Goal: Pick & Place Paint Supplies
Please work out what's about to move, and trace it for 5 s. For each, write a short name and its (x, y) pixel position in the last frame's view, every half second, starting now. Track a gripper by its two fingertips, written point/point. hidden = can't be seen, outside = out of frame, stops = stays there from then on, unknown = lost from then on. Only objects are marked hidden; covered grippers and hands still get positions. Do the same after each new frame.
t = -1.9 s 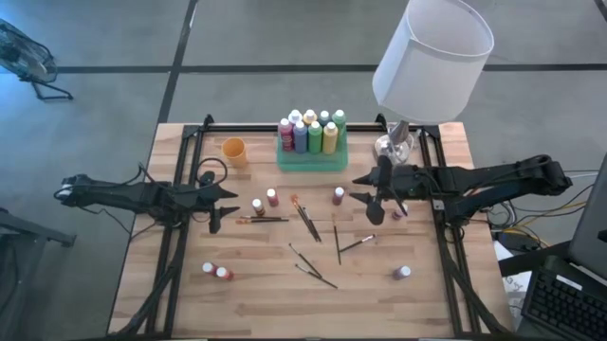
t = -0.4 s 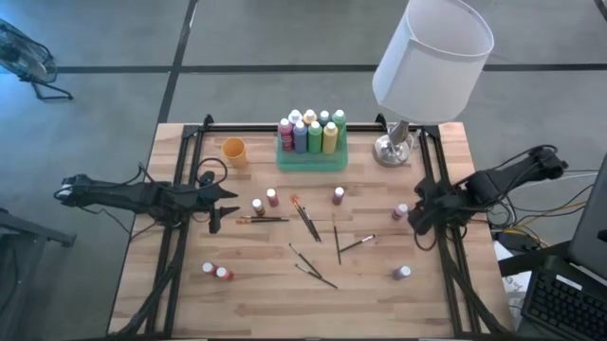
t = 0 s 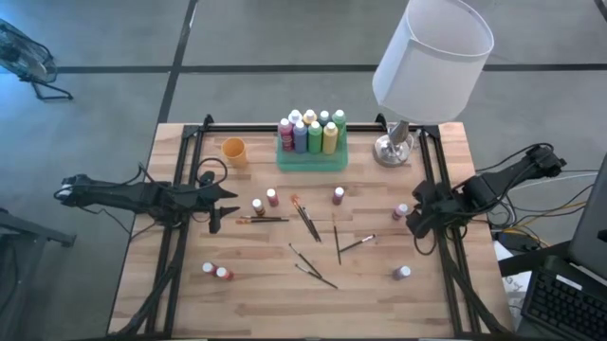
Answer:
small magenta paint bottle: (399, 211) (399, 211) (399, 211) (400, 211) (400, 211) (394, 200) (371, 177) (351, 157) (341, 147) stops
robot's right gripper: (406, 217)/(414, 208) (401, 216)/(408, 207) (397, 214)/(405, 205) (398, 209)/(403, 203) (398, 210)/(402, 205) (393, 196)/(397, 191) (373, 176)/(377, 170) (348, 152)/(351, 147) (337, 145)/(340, 140) stops

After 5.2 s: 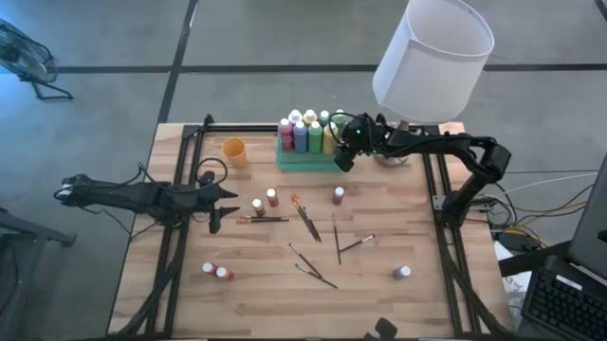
robot's right gripper: (337, 147)/(340, 143) (336, 147)/(339, 143) (335, 149)/(341, 141) (343, 150)/(349, 140) (342, 180)/(345, 169) (340, 196)/(344, 183) (339, 201)/(342, 190) (337, 200)/(341, 187) stops

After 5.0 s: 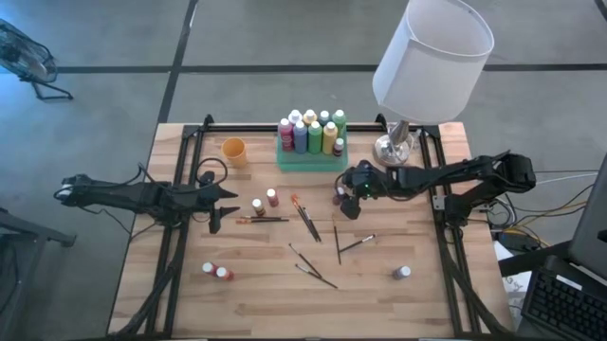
small maroon paint bottle: (338, 196) (338, 196) (338, 196) (338, 196) (339, 196) (337, 194) (329, 187) (329, 163) (329, 153) (327, 152) hidden
robot's right gripper: (336, 196)/(341, 184) (336, 196)/(341, 185) (335, 195)/(341, 185) (336, 194)/(340, 186) (337, 192)/(339, 188) (337, 193)/(339, 188) (329, 187)/(332, 182) (327, 159)/(330, 154) (326, 152)/(329, 147) stops

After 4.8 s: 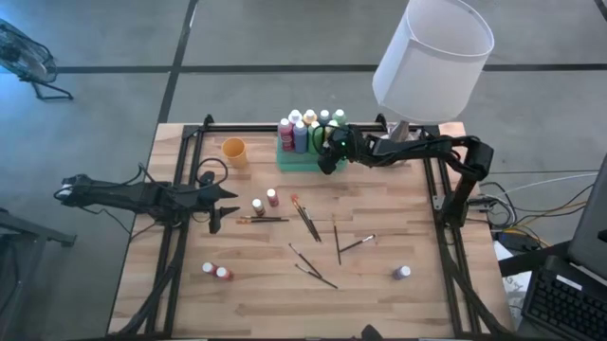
robot's right gripper: (324, 147)/(328, 143) (324, 147)/(329, 143) (323, 149)/(330, 142) (334, 143)/(340, 137) (347, 133)/(347, 133) (343, 132)/(343, 132) (338, 133)/(338, 133) (337, 134)/(337, 134) (337, 139)/(337, 139) (315, 160)/(315, 160) (316, 157)/(316, 157)

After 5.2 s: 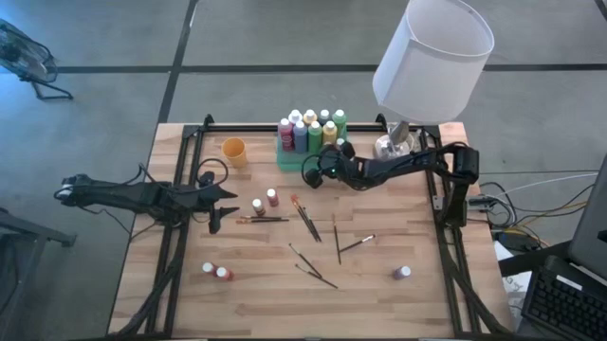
robot's right gripper: (316, 155)/(316, 155) (320, 154)/(320, 154) (323, 152)/(323, 152) (326, 150)/(326, 150) (325, 151)/(325, 151) (308, 170)/(308, 170) (333, 189)/(333, 189) (367, 222)/(367, 222) (406, 265)/(406, 265) (412, 270)/(412, 269) (409, 273)/(413, 262)

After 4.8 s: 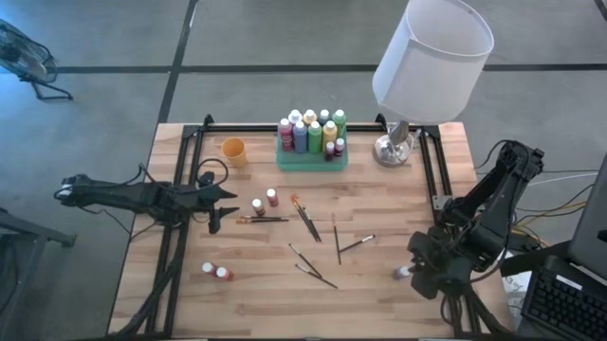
small purple paint bottle: (401, 273) (401, 273) (401, 273) (401, 273) (402, 271) (387, 252) (347, 205) (322, 169) hidden hidden hidden
robot's right gripper: (410, 270)/(413, 263) (407, 277)/(411, 264) (404, 278)/(409, 265) (404, 273)/(409, 262) (405, 270)/(408, 263) (392, 258)/(395, 252) (348, 209)/(352, 203) (321, 167)/(325, 163) (314, 155)/(319, 151) stops

